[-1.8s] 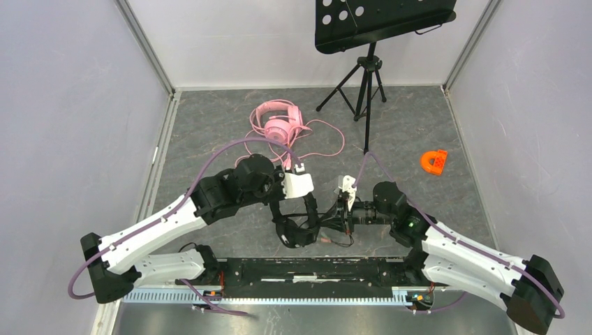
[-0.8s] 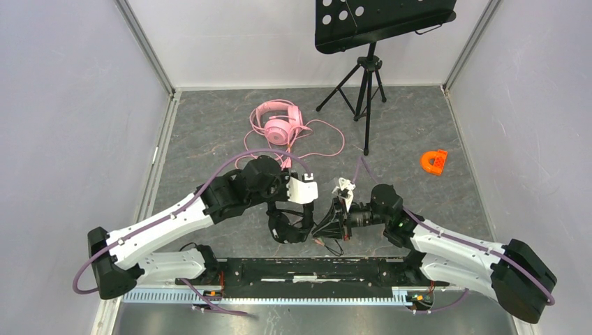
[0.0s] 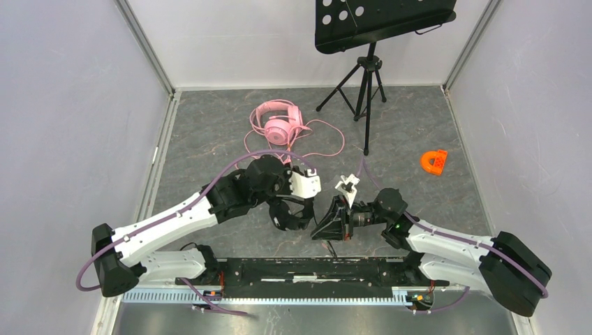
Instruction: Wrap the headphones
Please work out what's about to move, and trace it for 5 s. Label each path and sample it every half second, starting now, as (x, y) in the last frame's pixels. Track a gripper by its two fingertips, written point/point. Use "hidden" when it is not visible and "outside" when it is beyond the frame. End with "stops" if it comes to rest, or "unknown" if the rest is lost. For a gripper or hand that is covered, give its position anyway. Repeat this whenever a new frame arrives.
black headphones: (292, 207) (292, 200) (294, 187) (297, 180) (301, 174) (300, 169) (299, 164) (302, 161) (304, 158) stops
robot's left gripper: (286, 167)/(286, 168) (273, 163)/(274, 164) (262, 169)/(264, 170) (267, 171)/(268, 171) (268, 171)/(270, 171) (269, 166)/(270, 166) (271, 167)/(273, 166) (275, 163)/(276, 162) (279, 163)/(280, 163) stops
robot's right gripper: (311, 237)/(310, 236) (303, 222)/(303, 221) (298, 201)/(297, 200) (300, 198)/(301, 197) (294, 190)/(294, 190) (292, 198)/(294, 197) (291, 201)/(293, 199) (298, 196)/(301, 193) (300, 195)/(304, 188) (307, 200)/(314, 189) (312, 204)/(320, 193)

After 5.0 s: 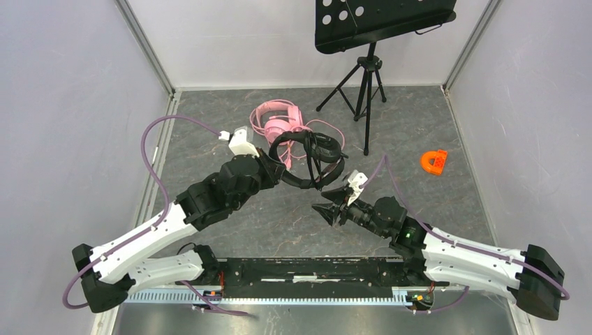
black headphones: (307, 160) (307, 161) (305, 161) (308, 166) (310, 167) (313, 170) (320, 172) (328, 173) (337, 175) (340, 175) (338, 183)
robot's left gripper: (282, 165)/(283, 165) (281, 166)/(282, 165) (281, 166)/(282, 166) (285, 170)/(286, 170) (288, 170)/(289, 170) (291, 172)/(292, 172) (300, 178)/(301, 178) (302, 181)/(303, 181) (315, 183)/(316, 183) (319, 184)/(320, 184) (315, 196)/(316, 195)
robot's right gripper: (312, 204)/(321, 193) (320, 211)/(327, 208) (324, 196)/(328, 203) (328, 182)/(329, 191) (326, 179)/(326, 190) (321, 180)/(321, 189) (324, 177)/(324, 177) (336, 171)/(336, 171) (343, 174)/(343, 174) (349, 176)/(349, 176) (347, 191)/(347, 191)

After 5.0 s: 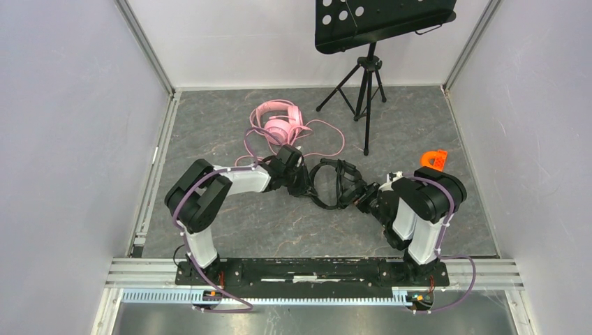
black headphones: (338, 183) (338, 183) (337, 185) (338, 192) (338, 192) (338, 192) (338, 192) (340, 192) (342, 192) (344, 193) (346, 196)
robot's right gripper: (347, 191)/(347, 191) (352, 184)/(355, 187) (363, 170)/(368, 174) (373, 190)/(379, 195) (377, 191)/(387, 200) (367, 189)/(377, 193) (339, 205)/(349, 209) (343, 200)/(350, 208) (349, 205)/(350, 207) (357, 202)/(357, 202) (376, 219)/(376, 219)

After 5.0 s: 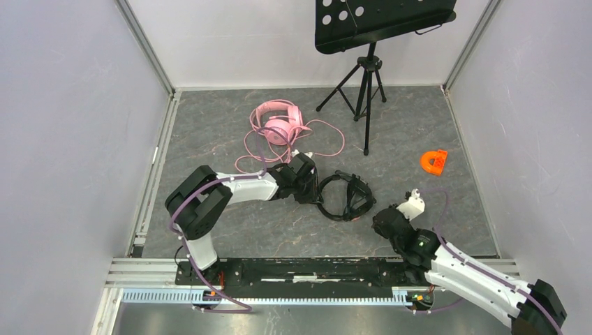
robot's left gripper: (318, 203)/(322, 202) (320, 203)/(323, 202) (321, 202)/(324, 202) (325, 203)/(328, 203) (327, 205)/(332, 204) (324, 207)/(337, 205) (295, 170)/(319, 171) (261, 131)/(280, 122) (243, 111)/(256, 103) (250, 125)/(263, 119) (254, 119)/(254, 119)
robot's right gripper: (375, 219)/(375, 219) (361, 221)/(361, 221) (358, 217)/(358, 217) (369, 211)/(369, 211) (388, 208)/(390, 211) (386, 196)/(393, 199) (357, 189)/(383, 184) (354, 187)/(379, 179) (348, 198)/(371, 189) (343, 199)/(366, 190) (341, 198)/(363, 189)

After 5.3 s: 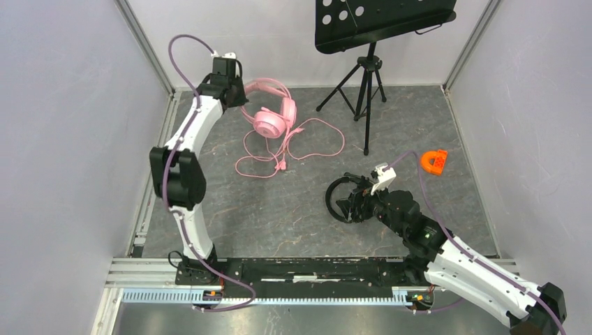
pink headphones: (269, 110) (272, 132) (275, 153) (273, 165) (270, 170) (265, 175) (260, 182) (261, 181) (261, 166) (264, 143) (272, 141)
robot's left gripper: (244, 102)/(244, 102) (245, 108)/(245, 108) (248, 138)/(248, 138) (246, 148)/(246, 148) (241, 151)/(241, 151) (228, 155)/(248, 156) (222, 160)/(245, 163) (231, 161)/(239, 163) (228, 158)/(228, 158) (225, 124)/(225, 124) (233, 128)/(233, 128)
robot's right gripper: (337, 200)/(359, 191) (329, 181)/(349, 174) (313, 168)/(330, 161) (286, 166)/(306, 165) (292, 170)/(297, 170) (284, 168)/(290, 167) (283, 171)/(289, 169) (284, 170)/(290, 168) (286, 162)/(309, 150) (308, 185)/(324, 161) (305, 192)/(316, 171)

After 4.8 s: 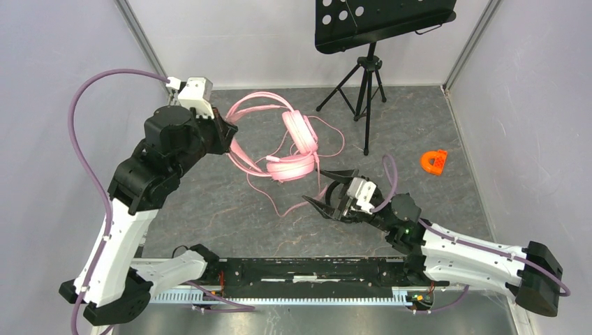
pink headphones: (272, 138) (272, 145) (275, 149) (278, 162) (278, 155) (281, 152) (288, 205) (280, 207) (271, 192) stops
robot's left gripper: (235, 127)/(235, 127) (235, 133)/(235, 133) (237, 132)/(237, 132) (237, 150)/(237, 150) (239, 136)/(239, 136) (245, 133)/(245, 133) (267, 175)/(267, 175) (259, 179)/(259, 179) (248, 165)/(248, 165) (249, 159)/(249, 159) (257, 155)/(257, 155)
robot's right gripper: (303, 193)/(315, 170) (303, 192)/(309, 179) (295, 190)/(297, 185) (291, 197)/(294, 186) (303, 209)/(303, 208) (307, 207)/(307, 207) (299, 191)/(299, 191) (289, 171)/(289, 171) (299, 173)/(299, 173) (297, 181)/(297, 181) (300, 188)/(300, 188)

